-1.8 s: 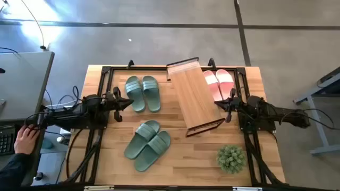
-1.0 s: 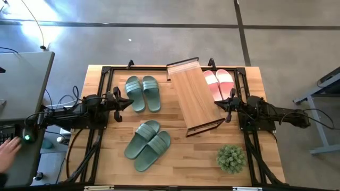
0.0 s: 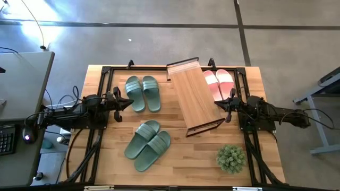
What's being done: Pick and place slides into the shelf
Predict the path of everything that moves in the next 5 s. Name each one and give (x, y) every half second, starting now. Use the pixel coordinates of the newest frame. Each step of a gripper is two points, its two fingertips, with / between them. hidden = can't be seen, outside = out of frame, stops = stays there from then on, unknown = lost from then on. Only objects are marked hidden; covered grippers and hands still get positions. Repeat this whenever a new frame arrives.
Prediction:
robot's left gripper: (134, 102)/(134, 102) (134, 101)/(134, 101) (134, 100)/(134, 100) (112, 86)/(112, 86) (106, 85)/(106, 85) (133, 90)/(133, 90) (140, 95)/(140, 95) (145, 96)/(145, 96) stops
robot's right gripper: (214, 102)/(214, 102) (214, 102)/(214, 102) (214, 102)/(214, 102) (229, 90)/(229, 90) (244, 80)/(244, 80) (238, 74)/(238, 74) (236, 76)/(236, 76) (224, 84)/(227, 80) (225, 86)/(227, 83) (225, 86)/(227, 82) (227, 85)/(230, 81)

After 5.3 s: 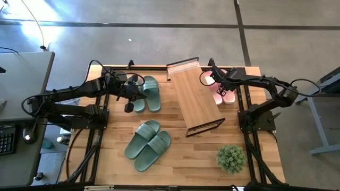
pink slide sandal: (226, 86) (226, 86) (226, 86) (225, 86) (228, 83) (223, 75) (217, 68) (208, 81) (201, 83) (194, 85) (189, 90)
robot's left gripper: (147, 98)/(147, 98) (147, 98)/(147, 98) (147, 98)/(147, 98) (147, 98)/(147, 98) (148, 96)/(148, 96) (153, 87)/(153, 87) (153, 83)/(153, 83) (153, 83)/(153, 83) (153, 85)/(153, 85) stops
robot's right gripper: (227, 83)/(230, 79) (226, 83)/(229, 78) (228, 83)/(231, 79) (230, 82)/(230, 81) (237, 77)/(237, 77) (241, 62)/(241, 62) (224, 67)/(224, 67) (216, 81)/(216, 81) (200, 89)/(200, 89) (200, 86)/(200, 86) (198, 84)/(198, 84)

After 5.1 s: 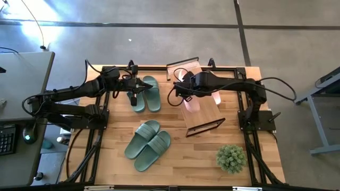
robot's left gripper: (153, 87)/(153, 87) (154, 91)/(154, 91) (163, 104)/(163, 104) (170, 104)/(168, 110) (182, 111)/(180, 117) (186, 110)/(183, 114) (190, 108)/(186, 112) (191, 110)/(187, 114) (193, 109)/(190, 112) (193, 106)/(191, 109) (191, 108)/(191, 108)
robot's right gripper: (197, 84)/(197, 84) (197, 86)/(197, 85) (195, 89)/(198, 85) (199, 86)/(199, 81) (205, 90)/(205, 85) (207, 85)/(208, 80) (207, 87)/(208, 82) (214, 94)/(216, 90) (211, 94)/(212, 90) stops

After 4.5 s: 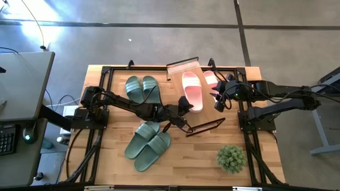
pink slide sandal: (193, 92) (192, 96) (190, 100) (189, 105) (196, 102) stops
robot's left gripper: (193, 106)/(191, 109) (191, 108)/(191, 108) (184, 113)/(183, 114) (177, 115)/(176, 115) (182, 110)/(181, 110) (184, 113)/(183, 113) (183, 113)/(183, 113) (183, 111)/(182, 111) (184, 109)/(182, 109) (186, 108)/(181, 108) (187, 102)/(180, 105)
robot's right gripper: (211, 93)/(212, 89) (211, 92)/(213, 88) (216, 88)/(218, 84) (222, 91)/(223, 87) (217, 91)/(218, 87) (218, 90)/(220, 87) (216, 90)/(218, 88) stops

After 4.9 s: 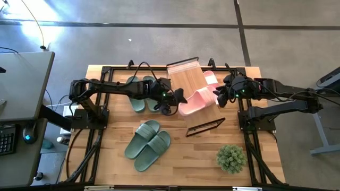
robot's left gripper: (187, 103)/(180, 105) (185, 97)/(177, 101) (179, 93)/(172, 101) (176, 86)/(174, 99) (176, 90)/(173, 103) stops
robot's right gripper: (214, 91)/(216, 89) (214, 91)/(217, 88) (232, 88)/(235, 85) (225, 93)/(227, 90) (221, 88)/(224, 87) (222, 85)/(225, 83) (219, 88)/(222, 87) (220, 85)/(223, 85) (217, 85)/(220, 85) (216, 83)/(218, 83) (217, 82)/(217, 82)

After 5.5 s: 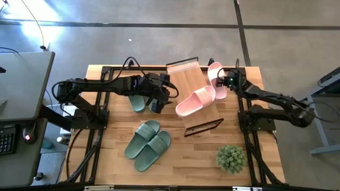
pink slide sandal: (217, 80) (227, 70) (227, 55) (226, 41) (217, 40) (210, 37) (206, 44) (203, 47) (203, 47) (201, 51) (204, 50)
robot's left gripper: (176, 90)/(173, 102) (179, 87)/(176, 100) (184, 76)/(185, 90) (190, 67)/(196, 80) (192, 65)/(199, 77) (190, 62)/(198, 73) (193, 66)/(200, 78) (197, 70)/(201, 80) (198, 73)/(201, 82) (197, 72)/(201, 81) (198, 74)/(201, 84)
robot's right gripper: (224, 77)/(224, 77) (236, 68)/(236, 68) (242, 50)/(242, 50) (234, 40)/(234, 40) (223, 39)/(223, 39) (217, 36)/(217, 36) (212, 40)/(212, 40) (210, 43)/(210, 43) (208, 44)/(208, 44) (205, 48)/(205, 48) (208, 47)/(208, 47)

